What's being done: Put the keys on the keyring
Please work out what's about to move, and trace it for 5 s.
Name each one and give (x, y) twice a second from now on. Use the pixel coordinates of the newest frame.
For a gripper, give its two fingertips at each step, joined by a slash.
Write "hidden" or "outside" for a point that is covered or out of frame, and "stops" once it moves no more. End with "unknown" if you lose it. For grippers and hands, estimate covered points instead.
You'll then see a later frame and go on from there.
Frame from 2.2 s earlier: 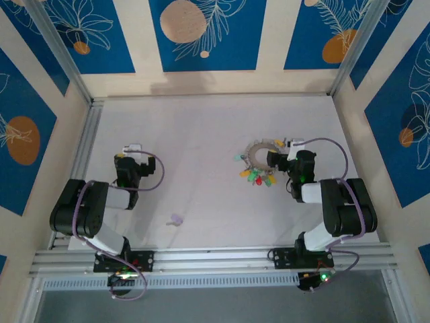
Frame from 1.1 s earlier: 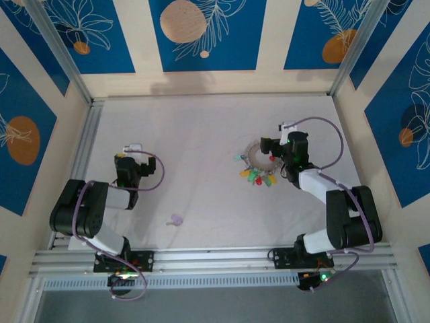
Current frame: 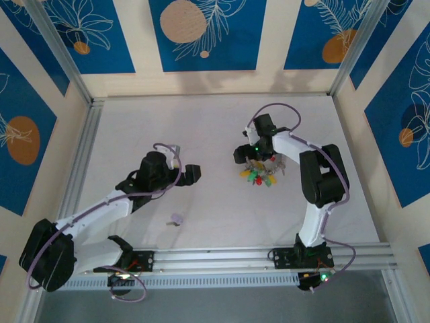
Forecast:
metal keyring disc with colored key tags: (263, 159) (261, 160) (257, 164) (257, 164) (257, 164) (257, 164) (257, 164) (256, 165) (255, 166) (236, 173) (219, 179)
robot's left gripper: (179, 167)/(199, 168) (181, 162)/(200, 164) (176, 165)/(194, 166) (175, 171)/(194, 172) (175, 170)/(194, 172) (172, 169)/(191, 170) (170, 169)/(189, 171) (169, 168)/(188, 170) (168, 168)/(187, 170) (164, 169)/(184, 171) (163, 172)/(182, 173)
robot's right gripper: (237, 160)/(254, 156) (237, 168)/(251, 163) (218, 177)/(229, 172) (230, 163)/(250, 158) (231, 166)/(250, 162) (222, 173)/(241, 167) (232, 168)/(252, 162) (234, 174)/(253, 168) (228, 178)/(247, 171) (211, 184)/(229, 178) (189, 186)/(205, 182)

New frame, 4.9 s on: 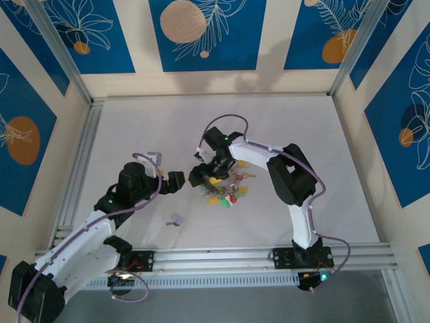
metal keyring disc with colored key tags: (221, 178) (211, 181) stops
robot's left gripper: (163, 171)/(182, 173) (161, 173)/(181, 174) (176, 180)/(183, 180) (191, 188)/(197, 188) (191, 191)/(195, 190) (191, 181)/(197, 181) (189, 172)/(194, 172) (187, 177)/(192, 178) (190, 173)/(194, 174) (189, 170)/(198, 173) (192, 170)/(196, 171)
robot's right gripper: (193, 187)/(210, 183) (199, 185)/(214, 177) (214, 195)/(227, 188) (217, 192)/(231, 184) (220, 188)/(235, 180) (221, 186)/(236, 178) (222, 186)/(237, 179) (221, 187)/(236, 179) (222, 186)/(237, 178) stops

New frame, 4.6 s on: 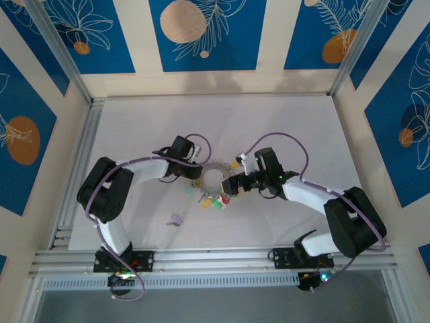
robot's left gripper: (190, 169)/(198, 171) (191, 171)/(195, 172) (190, 175)/(195, 177) (194, 177)/(199, 180) (196, 182)/(200, 184) (202, 186)/(206, 188) (203, 182)/(206, 183) (199, 182)/(202, 184) (202, 181)/(204, 182) stops

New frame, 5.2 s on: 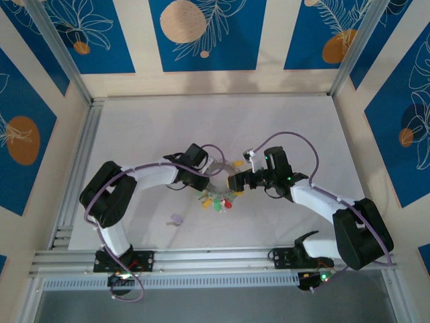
metal keyring disc with colored key tags: (218, 181) (218, 181) (219, 178) (203, 186) (210, 186) (214, 183) (212, 188) (210, 195) (209, 204) (208, 210) (208, 210)
robot's left gripper: (204, 183)/(206, 184) (205, 183)/(205, 183) (207, 169)/(207, 169) (208, 166)/(208, 166) (210, 166)/(210, 166) (212, 165)/(212, 165) (215, 166)/(215, 166) (214, 158)/(214, 158) (188, 187)/(197, 194) (178, 200)/(188, 207) (183, 198)/(190, 203)
robot's right gripper: (228, 180)/(242, 174) (229, 179)/(244, 173) (231, 177)/(246, 170) (229, 185)/(236, 173) (224, 179)/(225, 170) (217, 173)/(218, 165) (218, 174)/(219, 166) (222, 176)/(224, 167) (228, 182)/(240, 173) stops

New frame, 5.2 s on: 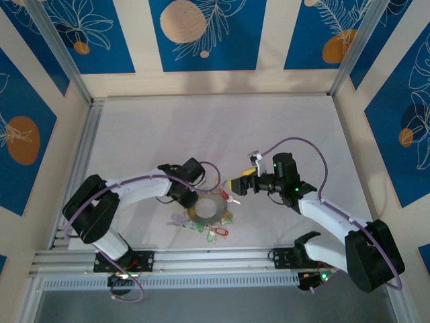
robot's left gripper: (185, 197)/(191, 202) (187, 200)/(194, 205) (186, 201)/(192, 206) (184, 203)/(188, 206) (185, 203)/(189, 206) (188, 204)/(188, 204) (193, 197)/(193, 197) (207, 191)/(207, 191) (213, 189)/(213, 189) (212, 193)/(212, 193) (213, 193)/(213, 193)
robot's right gripper: (229, 182)/(242, 174) (230, 180)/(242, 173) (230, 181)/(243, 173) (231, 181)/(243, 173) (233, 179)/(245, 172) (234, 178)/(246, 171) (236, 179)/(248, 170) (231, 198)/(235, 183) (221, 194)/(222, 186) (216, 200)/(215, 193) (213, 194)/(212, 191)

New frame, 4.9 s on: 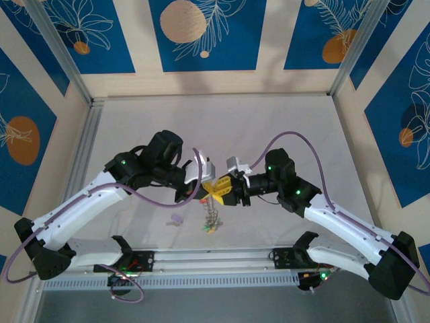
metal keyring disc with colored key tags: (210, 208) (214, 209) (212, 206) (211, 207) (217, 204) (219, 202) (221, 201) (222, 203) (219, 203) (215, 204) (216, 205)
robot's left gripper: (213, 193)/(213, 193) (212, 192)/(212, 192) (215, 190)/(215, 190) (215, 190)/(215, 190) (215, 191)/(215, 191) (213, 189)/(213, 190) (214, 186)/(214, 197) (220, 184)/(220, 190) (218, 191)/(218, 191) (215, 189)/(215, 189) (215, 194)/(215, 194)
robot's right gripper: (213, 195)/(212, 190) (213, 192)/(213, 192) (215, 191)/(215, 188) (216, 190)/(216, 190) (216, 191)/(216, 191) (221, 188)/(221, 187) (223, 187)/(223, 187) (223, 189)/(223, 189) (224, 197)/(224, 185) (228, 195)/(228, 185) (222, 194)/(222, 185)

